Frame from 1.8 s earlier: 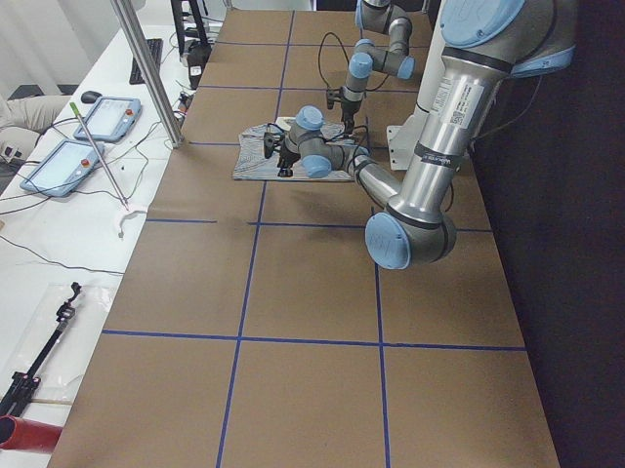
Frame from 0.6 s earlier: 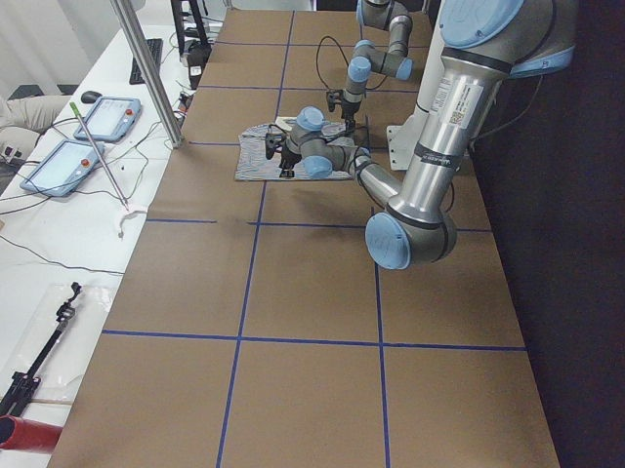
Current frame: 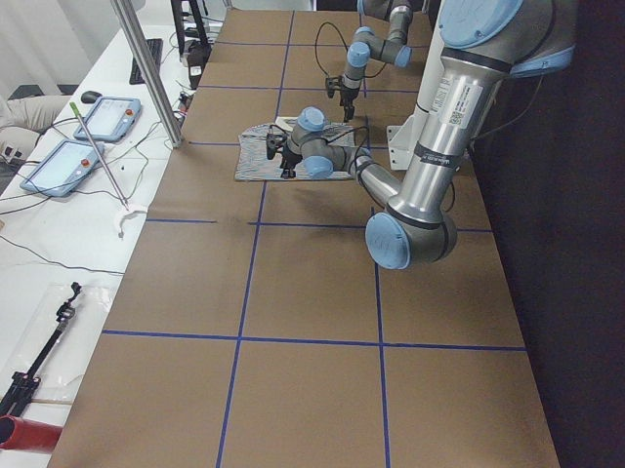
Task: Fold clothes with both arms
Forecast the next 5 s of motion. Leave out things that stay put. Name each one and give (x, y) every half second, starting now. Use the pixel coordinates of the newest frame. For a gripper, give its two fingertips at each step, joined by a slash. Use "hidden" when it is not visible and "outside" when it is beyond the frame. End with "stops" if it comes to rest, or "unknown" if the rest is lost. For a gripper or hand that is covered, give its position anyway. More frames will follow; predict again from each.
robot's right gripper: (346, 122)/(342, 107) (345, 122)/(341, 107) (336, 132)/(333, 117) (329, 135)/(326, 119) (322, 122)/(318, 106) (325, 117)/(322, 101) (336, 125)/(342, 114) (343, 131)/(350, 122) (345, 131)/(349, 126) (345, 128)/(345, 128) (343, 125)/(343, 125)

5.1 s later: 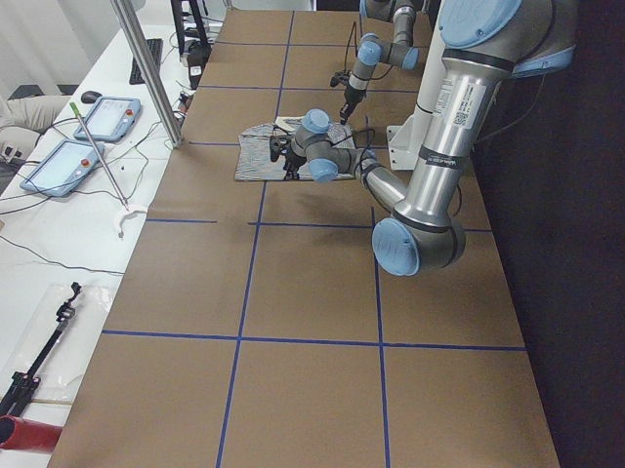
robot's left gripper: (286, 180)/(286, 170) (287, 181)/(286, 171) (287, 181)/(286, 171) (287, 181)/(286, 171) (287, 181)/(286, 171) (287, 181)/(286, 171) (287, 181)/(286, 171) (287, 181)/(286, 171) (287, 181)/(286, 171) (298, 174)/(296, 164) (346, 169)/(341, 158)

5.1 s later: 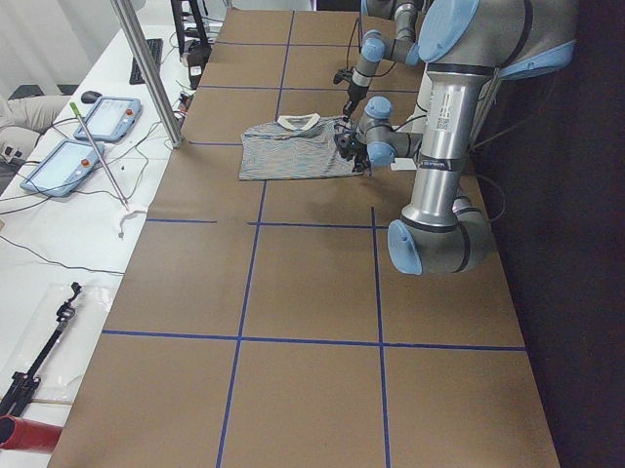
robot's left gripper: (354, 171)/(349, 160) (363, 173)/(358, 163) (362, 174)/(358, 165) (362, 174)/(359, 168) (361, 168)/(361, 168) (367, 151)/(367, 150) (348, 134)/(348, 133) (308, 140)/(308, 140) (281, 154)/(281, 153) (258, 162)/(258, 155) (275, 151)/(275, 146)
robot's right gripper: (345, 122)/(346, 121) (345, 122)/(346, 121) (345, 122)/(346, 122) (345, 122)/(346, 122) (346, 122)/(346, 122) (356, 113)/(356, 113) (350, 95)/(350, 95) (319, 98)/(319, 98) (287, 114)/(288, 113) (254, 113)/(263, 108) (268, 95)/(280, 90)

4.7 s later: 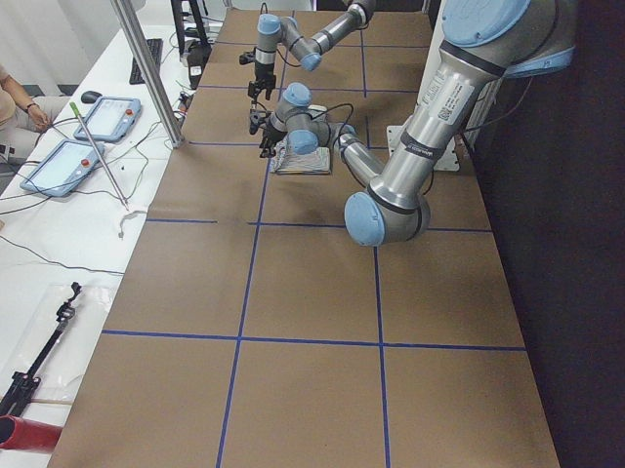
robot's left gripper: (263, 157)/(263, 148) (279, 153)/(279, 153) (261, 189)/(265, 184) (226, 253)/(239, 240) (222, 310)/(240, 282) (218, 314)/(237, 286) (216, 309)/(236, 282) (222, 317)/(239, 287) (240, 329)/(252, 297) (269, 343)/(277, 310) (279, 327)/(287, 294)
robot's right gripper: (256, 106)/(268, 101) (275, 87)/(284, 81) (283, 67)/(286, 58) (289, 40)/(289, 31) (292, 37)/(289, 28) (283, 36)/(281, 27) (281, 32)/(279, 24) (283, 21)/(282, 13) (291, 21)/(290, 13) (296, 22)/(294, 15) (299, 23)/(296, 16)

